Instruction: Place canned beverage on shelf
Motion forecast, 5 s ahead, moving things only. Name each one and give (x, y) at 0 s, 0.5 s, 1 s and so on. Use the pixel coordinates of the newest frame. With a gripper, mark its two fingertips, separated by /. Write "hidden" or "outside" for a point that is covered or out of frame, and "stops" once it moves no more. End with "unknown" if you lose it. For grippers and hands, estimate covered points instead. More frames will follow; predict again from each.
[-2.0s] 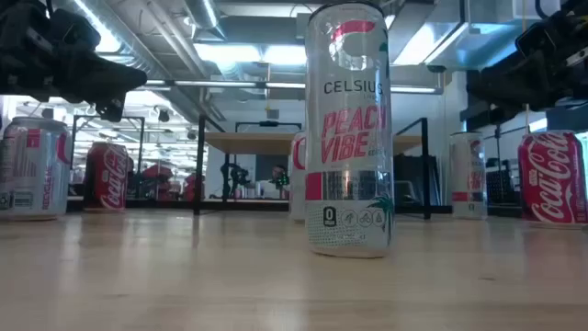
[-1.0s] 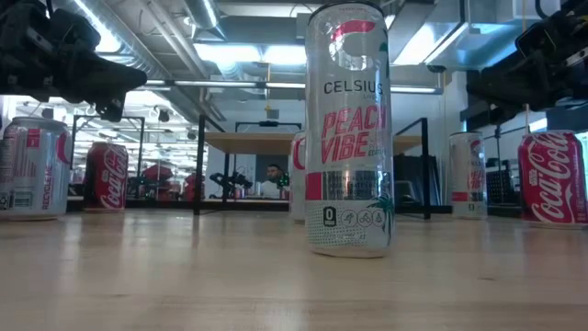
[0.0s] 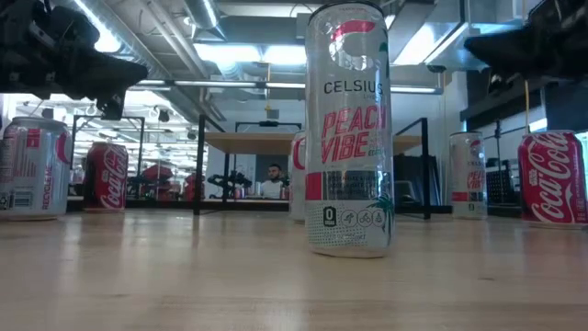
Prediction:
silver Diet Coke can: (313, 177) (313, 177) (313, 177) (313, 177) (313, 177) (313, 177) (313, 177) (316, 175) hidden hidden (384, 105)
robot's left gripper: (148, 72)/(148, 71) (153, 30)/(153, 30) (161, 10)/(160, 10) (165, 14)/(165, 14) (165, 14)/(165, 14) (166, 15)/(166, 15) (165, 14)/(165, 14) (165, 14)/(165, 14) (164, 11)/(164, 11) stops
robot's right gripper: (465, 42)/(465, 43) (442, 43)/(442, 44) (387, 49)/(387, 50) (342, 80)/(344, 90) (322, 119)/(330, 124) (309, 127)/(316, 135) (306, 154)/(313, 157) (300, 160)/(305, 160) (319, 74)/(320, 84) (349, 48)/(356, 53) (370, 89)/(380, 96)

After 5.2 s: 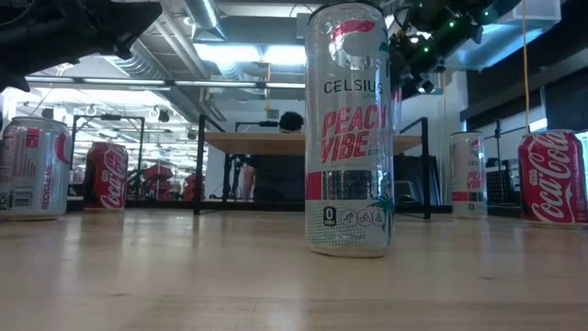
silver Diet Coke can: (384, 105) (382, 113) stops
silver Diet Coke can: (34, 168) (34, 168) (34, 168) (34, 168) (34, 168) (34, 168) (34, 168) (34, 168) (33, 168) (32, 166) (46, 165)
robot's left gripper: (163, 9)/(163, 9) (164, 10)/(163, 9) (164, 10)/(163, 9) (164, 10)/(163, 9) (186, 16)/(186, 16) (226, 18)/(226, 17) (203, 66)/(204, 54) (110, 92)/(125, 83) (43, 111)/(67, 111) (25, 127)/(46, 128) (41, 132)/(62, 128)
robot's right gripper: (373, 95)/(383, 101) (372, 106)/(384, 111) (369, 107)/(383, 112) (372, 81)/(386, 88) (356, 34)/(353, 57) (358, 22)/(343, 45) (357, 14)/(341, 36) (361, 25)/(343, 44) stops

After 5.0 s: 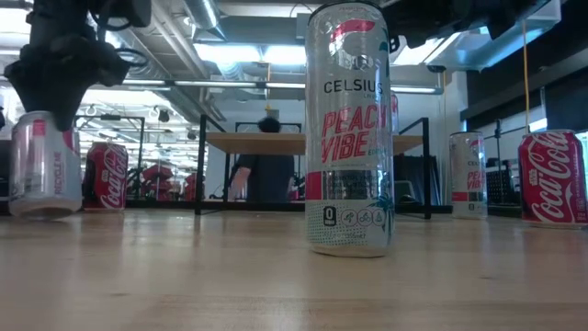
silver Diet Coke can: (46, 165) (51, 175) (55, 185) (54, 192) (46, 193) (87, 194) (100, 194) (104, 194) (144, 157) (194, 110) (236, 72)
robot's left gripper: (41, 132)/(62, 128) (69, 130)/(88, 117) (108, 126)/(122, 113) (56, 125)/(85, 121) (21, 181)/(51, 186) (60, 193)/(82, 194) (75, 192)/(95, 193) (71, 200)/(96, 203) (94, 202)/(119, 205) (143, 185)/(155, 184) (271, 82)/(275, 67)
robot's right gripper: (361, 26)/(343, 42) (361, 26)/(343, 42) (361, 26)/(343, 42) (361, 28)/(343, 44) (361, 26)/(343, 42) (361, 26)/(343, 42) (361, 26)/(343, 43) (361, 26)/(343, 43) (364, 23)/(343, 42) (353, 36)/(337, 55) (341, 27)/(328, 48)

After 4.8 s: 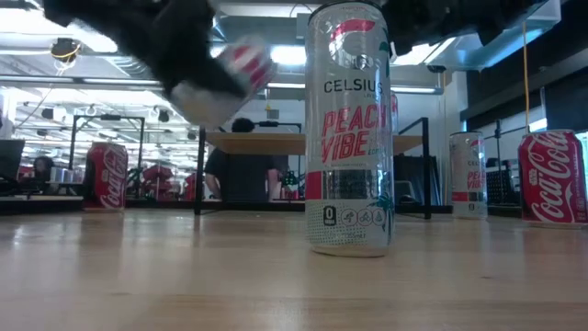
silver Diet Coke can: (223, 82) (254, 58) (285, 34) (286, 32) (289, 25) hidden (390, 76) (391, 87) (388, 102) (386, 108) (386, 108)
robot's left gripper: (240, 106)/(247, 93) (301, 51)/(306, 33) (305, 47)/(312, 29) (306, 49)/(314, 30) (306, 43)/(314, 22) (296, 57)/(310, 39) (294, 72)/(306, 57) stops
robot's right gripper: (343, 33)/(333, 52) (328, 11)/(311, 38) outside/(296, 17) outside/(273, 14) outside/(278, 5) outside/(325, 12) (374, 45)/(374, 57) (383, 69)/(384, 79) (373, 93)/(376, 102) (373, 87)/(378, 99) (395, 39)/(397, 54)

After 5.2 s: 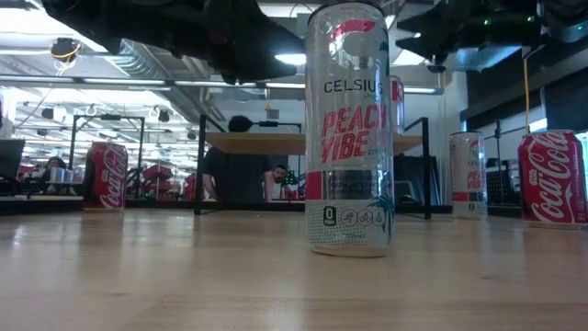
white Celsius Peach Vibe can: (349, 131) (349, 131) (349, 131) (349, 131) (349, 131) (349, 126) (352, 94) (355, 63) (345, 69) (342, 95) (347, 103)
robot's left gripper: (298, 69)/(307, 49) outside outside (340, 20)/outside (335, 58)/(394, 21) (344, 97)/(397, 73) (401, 18)/outside outside (353, 49)/(361, 42) (347, 84)/(354, 78) (355, 90)/(362, 83)
robot's right gripper: (398, 23)/(395, 41) outside/(404, 3) outside outside outside outside outside outside outside/(413, 29) (408, 46)/(391, 65) (405, 56)/(389, 76)

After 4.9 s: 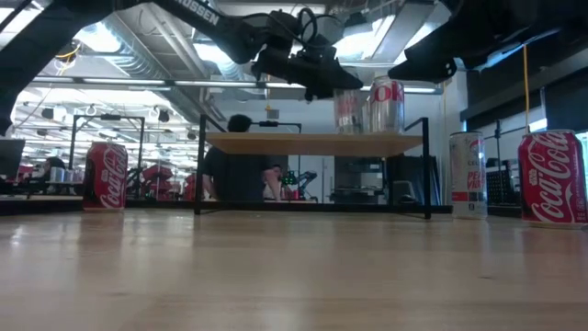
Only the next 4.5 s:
robot's left gripper: (354, 90)/(361, 84) (358, 90)/(367, 82) (359, 72)/(368, 64) (356, 55)/(365, 47) (314, 55)/(321, 45) (258, 46)/(258, 30) (259, 50)/(261, 35) stops
robot's right gripper: (404, 57)/(389, 76) (405, 57)/(389, 76) (405, 57)/(390, 76) (405, 56)/(390, 76) (400, 62)/(398, 79) (436, 97)/(454, 104) (456, 118)/(482, 116) (448, 124)/(474, 123) (447, 133)/(472, 131) (447, 143)/(473, 139)

